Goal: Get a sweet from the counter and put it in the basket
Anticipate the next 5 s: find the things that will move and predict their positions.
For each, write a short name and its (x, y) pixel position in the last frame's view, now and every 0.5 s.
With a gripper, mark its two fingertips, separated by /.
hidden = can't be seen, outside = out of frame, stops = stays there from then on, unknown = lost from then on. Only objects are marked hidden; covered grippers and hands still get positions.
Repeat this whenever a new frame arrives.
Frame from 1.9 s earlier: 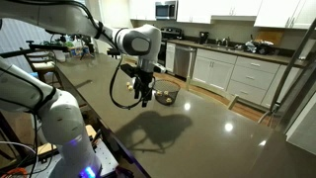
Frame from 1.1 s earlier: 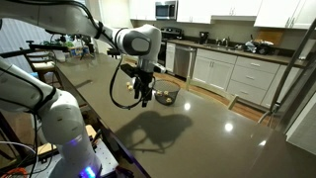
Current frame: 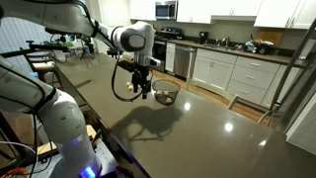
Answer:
gripper: (144, 99)/(136, 93) (148, 89)/(139, 85) (145, 83)/(136, 78) (138, 82)/(129, 78) (131, 80)/(121, 78) (129, 84)/(118, 83) (131, 83)/(120, 82) (131, 81)/(121, 80) (131, 82)/(121, 82) (132, 85)/(122, 85) (133, 85)/(123, 85)

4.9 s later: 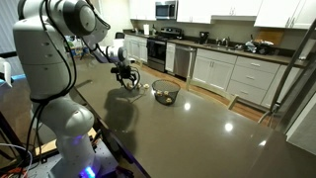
small gold-wrapped sweet: (130, 88) (130, 88) (131, 88) (132, 87) (133, 86) (135, 83) (137, 81) (139, 79) (146, 77) (154, 78) (161, 90)
gripper: (133, 85)/(123, 85) (134, 87)/(127, 87) (133, 87)/(130, 87) (133, 87)/(132, 87) (134, 85)/(134, 85) (138, 81)/(137, 81) (141, 79)/(140, 79) (141, 77)/(140, 77) (149, 76)/(148, 76) (157, 75)/(156, 76) (162, 78)/(160, 78)

